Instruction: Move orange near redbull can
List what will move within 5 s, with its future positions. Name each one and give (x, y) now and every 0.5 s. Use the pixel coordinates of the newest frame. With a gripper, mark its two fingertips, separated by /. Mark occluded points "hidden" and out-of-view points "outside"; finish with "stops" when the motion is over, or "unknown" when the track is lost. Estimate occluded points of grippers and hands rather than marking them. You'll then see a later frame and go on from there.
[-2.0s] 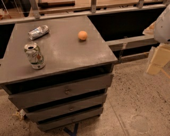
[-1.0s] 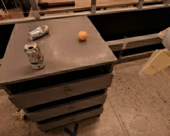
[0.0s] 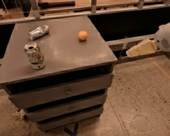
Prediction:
robot gripper: (127, 54)/(159, 27) (120, 36)/(151, 13) (113, 28)/(139, 9) (111, 30)/(135, 12) (108, 32)/(129, 15) (100, 36)/(117, 20) (93, 39)/(107, 24) (88, 41)/(101, 26) (84, 42)/(97, 27) (80, 43)/(94, 28) (76, 44)/(91, 29)

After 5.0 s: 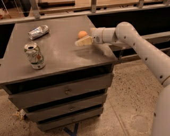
orange: (83, 35) (83, 35) (82, 36) (80, 36) (79, 35) (74, 30) (68, 24) (61, 24) (56, 25) (52, 27) (49, 29)
robot gripper: (76, 44)/(91, 29) (72, 43)/(87, 29) (73, 41)/(84, 30) (74, 39)/(80, 32) (74, 37)/(78, 32) (69, 32)/(73, 26) (63, 26)/(67, 20) (56, 26)/(60, 20) (52, 28)/(55, 21) (48, 30)/(51, 24) (45, 32)/(48, 25)

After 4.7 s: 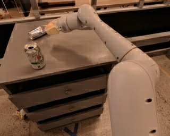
orange: (50, 28) (49, 29) (48, 31) (47, 33) (46, 34) (45, 35) (45, 35) (44, 36) (43, 37) (44, 36) (45, 36)
robot gripper: (46, 31)/(49, 24) (44, 32)/(48, 26) (43, 34)/(46, 28) (42, 36)/(46, 30) (40, 37)/(44, 31) (40, 37)/(44, 32) (39, 38)/(44, 32) (38, 39)/(45, 31) (35, 44)/(48, 29) (38, 43)/(51, 29) (43, 41)/(57, 27)

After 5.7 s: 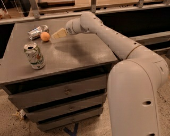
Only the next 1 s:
robot gripper: (52, 37)/(66, 24) (59, 34)/(74, 22) (64, 32)/(78, 21)

